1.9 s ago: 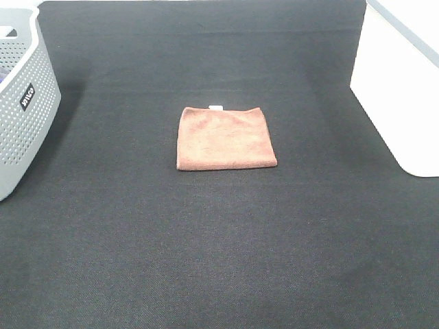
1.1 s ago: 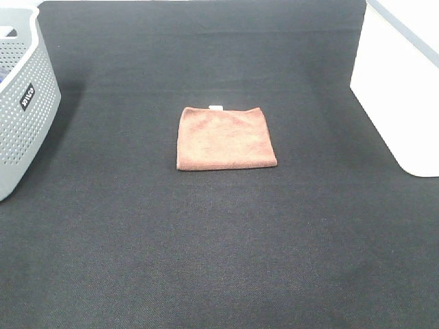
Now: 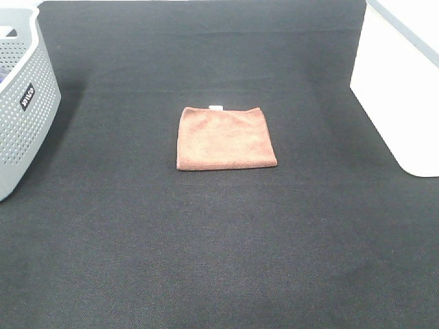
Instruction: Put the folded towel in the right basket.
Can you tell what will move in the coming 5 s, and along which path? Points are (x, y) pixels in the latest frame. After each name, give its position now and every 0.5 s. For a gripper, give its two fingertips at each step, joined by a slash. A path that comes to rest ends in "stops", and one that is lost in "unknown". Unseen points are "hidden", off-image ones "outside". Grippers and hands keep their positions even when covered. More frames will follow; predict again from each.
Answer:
black robot gripper: outside outside outside outside outside outside outside (267, 81)/(309, 87) (249, 113)/(284, 124) (248, 135)/(277, 144) (252, 133)/(272, 131)

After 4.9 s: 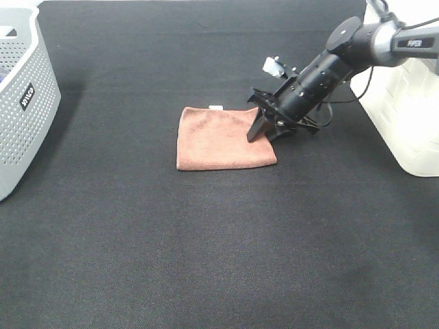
folded orange towel: (225, 138) (257, 98) (289, 58) (369, 24) (418, 25) hidden hidden hidden hidden hidden hidden
black robot gripper: (249, 141)/(269, 139) (274, 82)/(291, 80) (299, 23)/(314, 21) outside outside outside outside outside outside outside outside

